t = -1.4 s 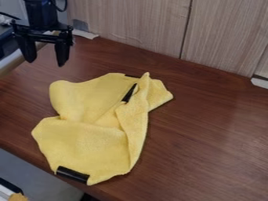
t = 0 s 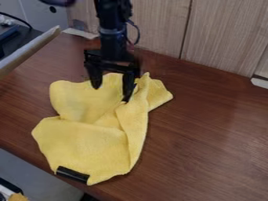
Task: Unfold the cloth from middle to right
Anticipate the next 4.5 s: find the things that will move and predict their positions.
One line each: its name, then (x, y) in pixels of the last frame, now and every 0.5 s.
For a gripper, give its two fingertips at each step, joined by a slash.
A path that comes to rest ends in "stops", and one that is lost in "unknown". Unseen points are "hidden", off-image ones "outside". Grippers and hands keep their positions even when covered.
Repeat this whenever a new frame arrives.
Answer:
yellow cloth: (99, 125) (97, 125) (95, 124) (91, 122) (94, 119) (108, 120) (117, 122) (125, 124) stops
black robot gripper: (96, 89)/(126, 97) (105, 93)/(124, 98) (113, 97)/(122, 99) (112, 88)/(117, 90) (124, 80)/(130, 82) (149, 91)/(157, 95) (160, 107)/(172, 113) (166, 116)/(184, 124) (157, 100)/(184, 109) (150, 87)/(183, 97)

